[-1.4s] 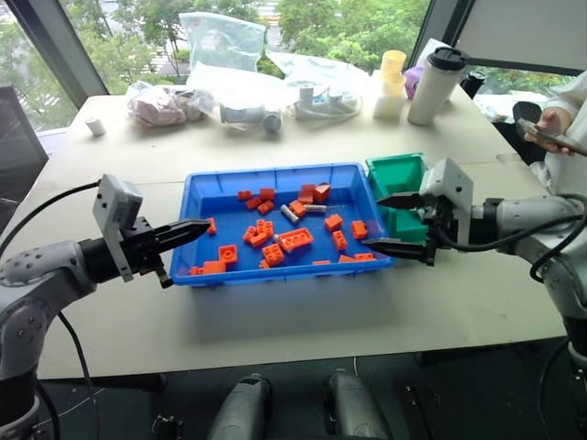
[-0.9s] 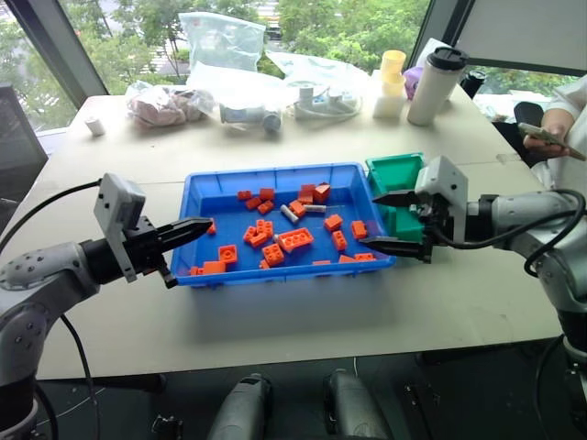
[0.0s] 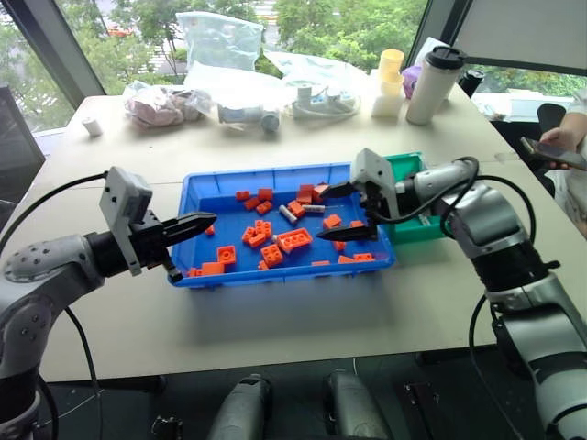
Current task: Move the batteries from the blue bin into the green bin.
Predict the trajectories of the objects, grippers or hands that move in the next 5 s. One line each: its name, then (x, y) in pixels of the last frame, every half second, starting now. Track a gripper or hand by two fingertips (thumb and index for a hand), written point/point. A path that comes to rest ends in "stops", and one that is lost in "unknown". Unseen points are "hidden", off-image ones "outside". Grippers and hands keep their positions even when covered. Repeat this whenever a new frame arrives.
gray battery: (282, 244) (282, 244) (282, 244) (282, 244) (282, 244) (282, 244) (282, 244) (285, 229) (373, 187) hidden hidden
long orange brick: (294, 240) (309, 231) (327, 219) (345, 207) (338, 225) (330, 235) stops
left gripper: (216, 214)/(216, 218) (217, 214)/(217, 217) (220, 217)/(219, 221) (222, 221)/(221, 225) (225, 221)/(225, 225) (227, 221)/(226, 225) (222, 222)/(222, 225) (222, 221)/(222, 225) (222, 218)/(222, 221) (223, 216)/(223, 219) (225, 213)/(225, 217)
right gripper: (316, 236)/(319, 194) (315, 235)/(315, 202) (330, 226)/(331, 200) (344, 218)/(348, 198) (320, 242)/(316, 211) (282, 264)/(277, 224) (275, 259)/(279, 224) (286, 234)/(288, 225) (373, 192)/(376, 183) (389, 183)/(415, 151) (301, 214)/(323, 180)
human hand: (541, 139)/(537, 159) (534, 142)/(533, 161) (530, 141)/(532, 163) (526, 141)/(530, 164) (524, 137)/(529, 164) (526, 136)/(533, 165) (520, 132)/(526, 160) (523, 132)/(528, 161) (518, 128)/(523, 156) (523, 130)/(528, 157) (527, 132)/(531, 160)

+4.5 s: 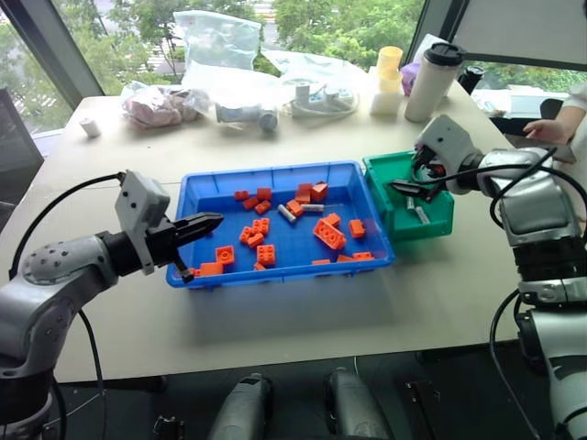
gray battery: (286, 214) (286, 214) (286, 214) (276, 217) (273, 217) hidden hidden hidden hidden hidden hidden
gray battery: (313, 208) (313, 208) hidden hidden hidden (313, 208) (313, 208) (313, 208) (313, 208) (314, 201) (402, 160)
sloped orange brick: (319, 192) hidden hidden (319, 192) (319, 192) (319, 192) (319, 192) (319, 192) (319, 192) hidden (335, 191)
left gripper: (223, 215)/(223, 219) (225, 213)/(225, 217) (226, 215)/(225, 219) (224, 213)/(224, 217) (225, 213)/(224, 216) (227, 210)/(227, 214) (232, 209)/(231, 213) (236, 208)/(235, 212) (235, 210)/(235, 214) (233, 210)/(232, 214) (235, 205)/(234, 209)
right gripper: (387, 184)/(415, 149) (295, 217)/(316, 183) (274, 236)/(294, 201) (265, 235)/(281, 202) (269, 222)/(274, 210) (344, 153)/(348, 147) (342, 160)/(361, 142) (323, 183)/(356, 153) (298, 219)/(320, 188) (310, 206)/(316, 195) (400, 165)/(405, 156)
human hand: (524, 130)/(528, 158) (527, 132)/(532, 160) (524, 130)/(529, 159) (523, 131)/(528, 159) (526, 137)/(529, 159) (529, 138)/(531, 159) (529, 139)/(530, 159) (530, 140)/(530, 160) (538, 138)/(530, 160) stops

